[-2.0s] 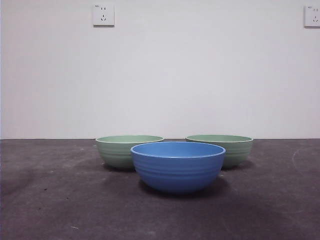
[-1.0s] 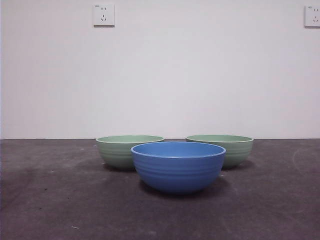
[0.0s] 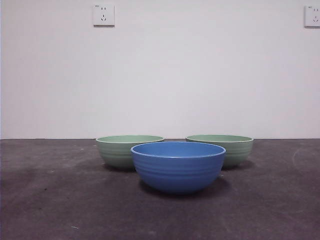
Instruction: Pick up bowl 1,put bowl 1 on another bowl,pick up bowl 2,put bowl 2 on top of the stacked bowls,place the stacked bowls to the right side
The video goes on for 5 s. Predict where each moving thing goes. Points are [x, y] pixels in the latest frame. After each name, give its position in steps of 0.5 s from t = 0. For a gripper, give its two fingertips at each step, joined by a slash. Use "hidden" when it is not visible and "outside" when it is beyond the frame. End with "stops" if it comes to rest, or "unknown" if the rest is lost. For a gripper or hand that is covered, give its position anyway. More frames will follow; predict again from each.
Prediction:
green bowl: [219, 151] [219, 151] [219, 151] [219, 151] [219, 151] [219, 145] [218, 116] [204, 95] [182, 117] [178, 141] [179, 153]
right gripper: outside [265, 52]/[313, 82] [237, 101]/[282, 115] [230, 135]/[268, 145] [237, 141]/[252, 146] [246, 138]/[250, 139] [246, 108]/[250, 109] [234, 88]/[239, 89] [213, 104]/[218, 105] [208, 126]/[213, 127] [205, 137]/[217, 140]

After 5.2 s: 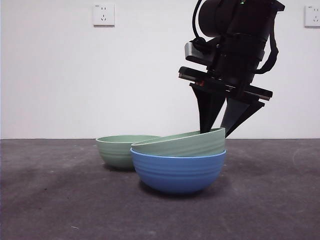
green bowl: [130, 152] [130, 152] [130, 152] [130, 152] [130, 151] [129, 148] [131, 85] [174, 111] [178, 138] [180, 145] [179, 145]
left gripper: outside outside [54, 92]/[90, 68] [76, 126]/[114, 115] [88, 142]/[112, 138] [100, 146]/[103, 145] [100, 83]/[104, 82] [141, 106]/[145, 105] [145, 131]/[149, 129] [139, 126]/[156, 122] outside
right gripper: [203, 138]/[220, 142] [201, 115]/[221, 118] outside outside outside outside outside outside outside outside [207, 73]/[258, 89]

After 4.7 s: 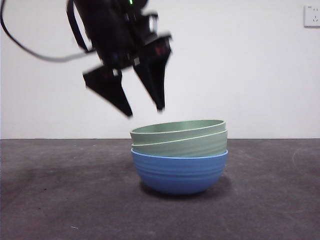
blue bowl: [180, 169] [180, 169] [180, 169] [178, 169] [186, 165] [235, 150] [249, 153] stops
green bowl: [181, 156] [181, 156] [180, 156] [179, 156] [186, 153] [235, 141] [249, 145] stops
green bowl: [179, 145] [179, 145] [179, 145] [178, 146] [186, 143] [235, 131] [249, 137] [248, 139] stops
right gripper: outside [207, 75]/[257, 91] [194, 144]/[239, 157] [208, 149]/[226, 156] [221, 144]/[233, 148] [263, 133]/[275, 137] [274, 141]/[287, 145] [273, 128]/[295, 137] [291, 68]/[315, 76] outside outside

